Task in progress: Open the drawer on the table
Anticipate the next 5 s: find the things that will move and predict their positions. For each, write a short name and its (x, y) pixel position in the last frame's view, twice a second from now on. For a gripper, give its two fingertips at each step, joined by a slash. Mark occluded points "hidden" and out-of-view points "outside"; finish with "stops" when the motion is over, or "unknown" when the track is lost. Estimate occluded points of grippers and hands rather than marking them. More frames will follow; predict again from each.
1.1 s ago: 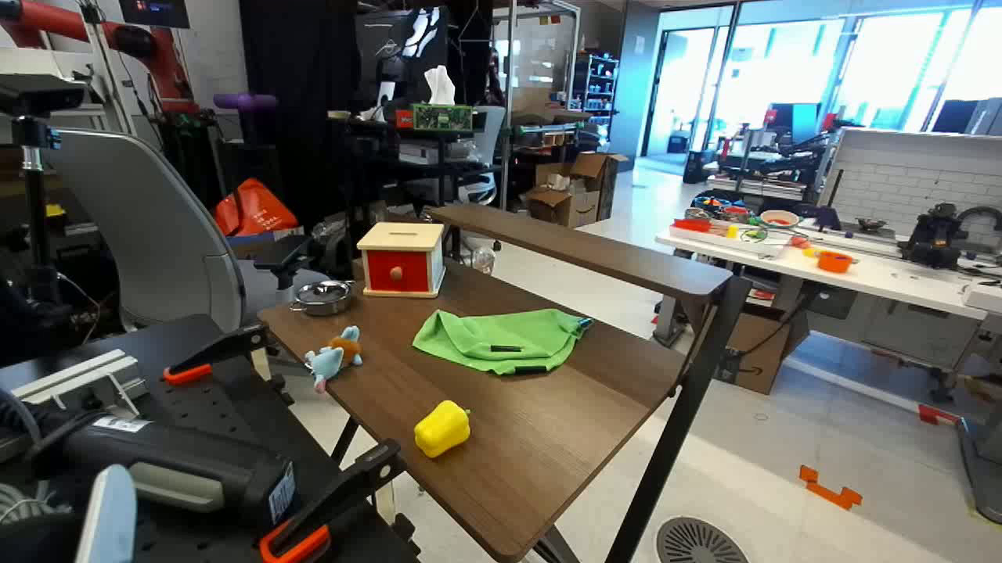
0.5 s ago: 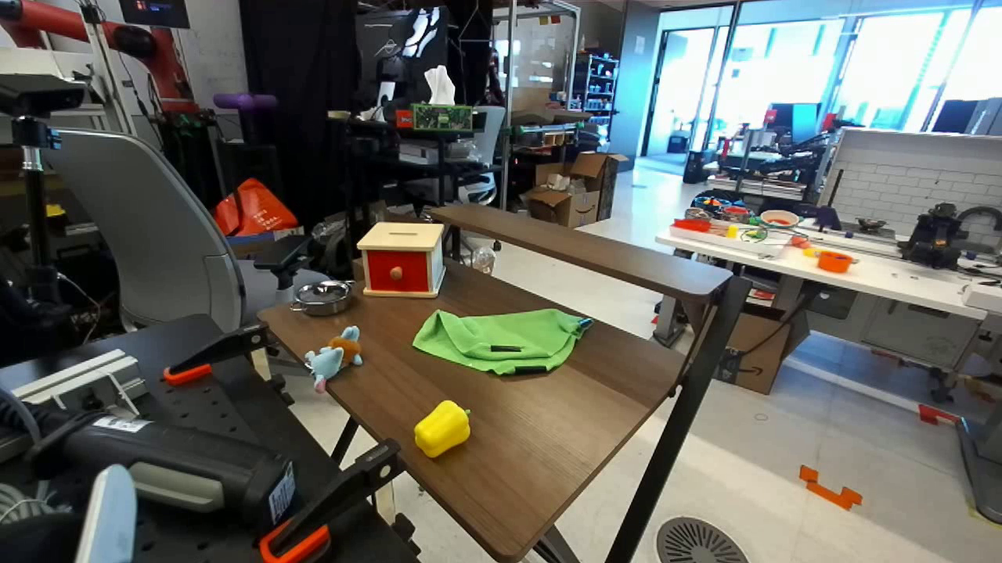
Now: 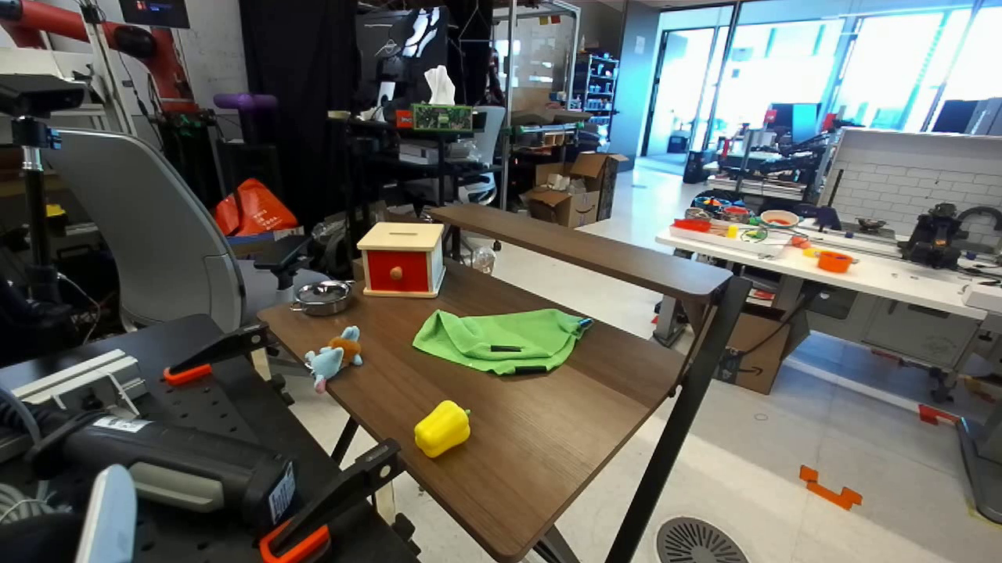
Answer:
gripper: outside outside outside (452, 87)/(358, 84) (439, 213)/(367, 203) (427, 261)/(366, 254) (431, 277)/(374, 273) (432, 280)/(375, 277) (417, 305)/(361, 303) (412, 298)/(361, 299) (417, 281)/(371, 283)

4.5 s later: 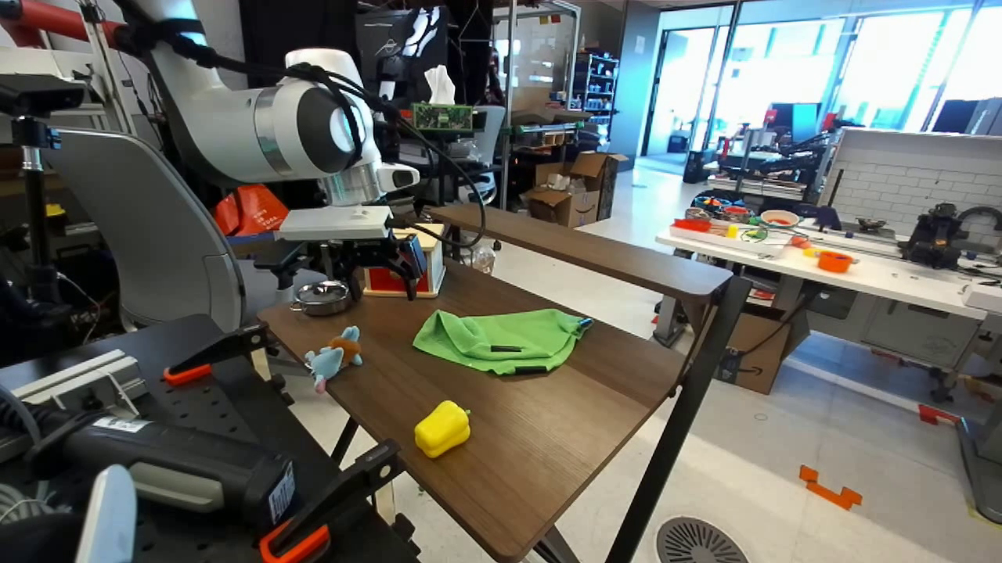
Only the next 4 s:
gripper: (411, 297)/(361, 298) (417, 281)/(372, 282) (411, 279)/(368, 278) (413, 277)/(373, 274) (407, 280)/(391, 279) (404, 282)/(392, 281) (400, 290)/(388, 289) (397, 298)/(384, 298) (410, 306)/(374, 304)

